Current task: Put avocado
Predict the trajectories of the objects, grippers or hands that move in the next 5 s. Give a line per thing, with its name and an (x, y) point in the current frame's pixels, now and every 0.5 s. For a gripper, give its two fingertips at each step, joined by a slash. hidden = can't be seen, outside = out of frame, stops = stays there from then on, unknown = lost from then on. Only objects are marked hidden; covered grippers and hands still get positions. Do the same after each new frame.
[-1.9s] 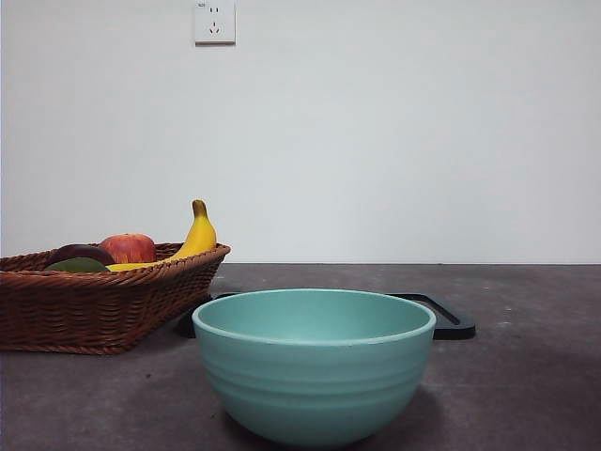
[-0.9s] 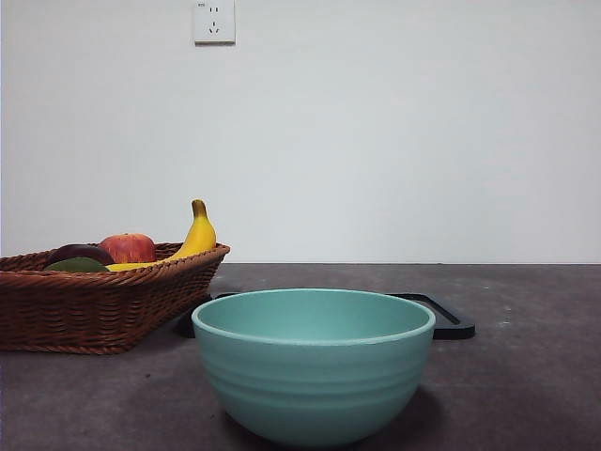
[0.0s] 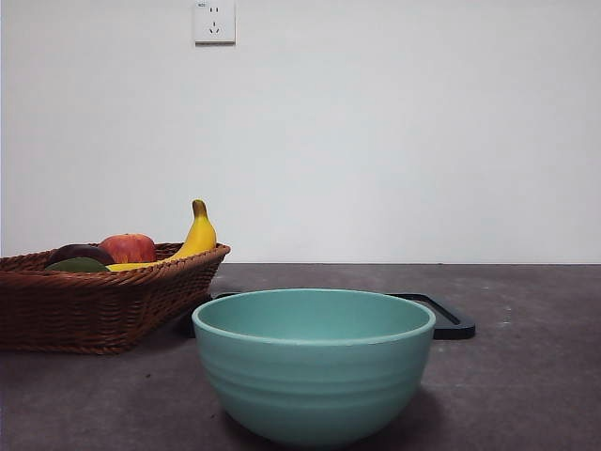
green avocado: (77, 279) (77, 279) (77, 279) (77, 279) (73, 280) (103, 208) (203, 169) (294, 287) (306, 329) (309, 349) (310, 351)
left gripper: outside outside (47, 64)/(1, 90) (94, 204)/(35, 220) (103, 273)/(44, 280) (133, 213)/(74, 218) (243, 170)/(172, 174) (337, 301)/(267, 291) (349, 347)/(276, 330) (356, 351)/(281, 334) (304, 140)/(243, 165)
right gripper: outside (579, 4)/(587, 10) (589, 30)/(595, 36) (589, 30)/(595, 36) (589, 30)/(595, 36) (589, 30)/(595, 36) (589, 30)/(595, 36) (589, 30)/(595, 36) (589, 30)/(595, 36) (589, 30)/(595, 36) (585, 39)/(592, 46)

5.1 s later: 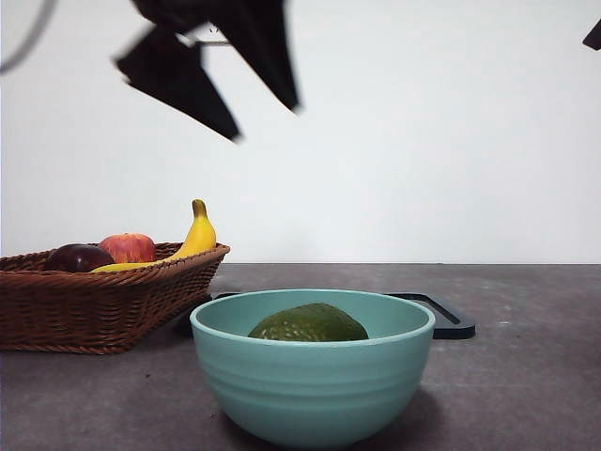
green avocado: (310, 351) (310, 351) (310, 351) (310, 351) (304, 313) (307, 252) (312, 260) (313, 279) stops
teal bowl: (314, 365) (314, 365) (314, 365) (314, 365) (305, 327) (308, 262) (313, 267) (314, 286) stops
left gripper: (297, 109)/(238, 140) (128, 48)/(73, 102) (86, 39)/(42, 117) (71, 36)/(31, 122) (75, 35)/(34, 120) stops
right gripper: (584, 40)/(592, 47) (499, 42)/(546, 106) (413, 193)/(461, 221) (376, 305)/(412, 308) (363, 302)/(382, 299) (357, 244)/(367, 243) (356, 253)/(363, 253) (354, 261)/(374, 262) (380, 11)/(405, 23) (494, 8)/(501, 15) (514, 9)/(523, 16)

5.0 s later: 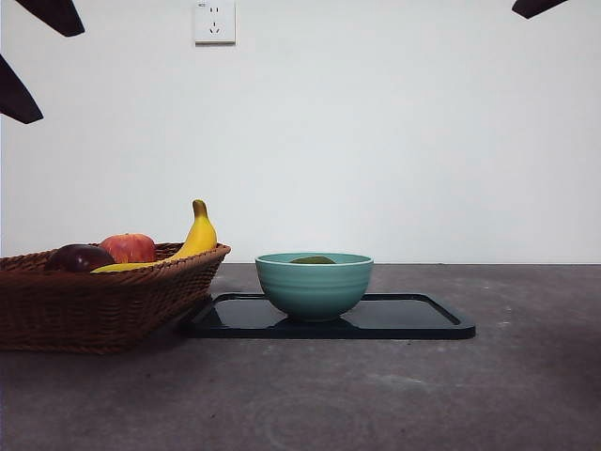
left gripper: (78, 34)/(38, 119) (60, 76)/(51, 86) (60, 76)/(51, 86) outside outside outside outside outside outside outside outside
right gripper: (514, 9)/(523, 17) (514, 1)/(521, 5) (513, 0)/(519, 4) (513, 0)/(519, 4) (513, 0)/(519, 4) (513, 0)/(519, 4) (513, 0)/(519, 4) outside outside outside outside

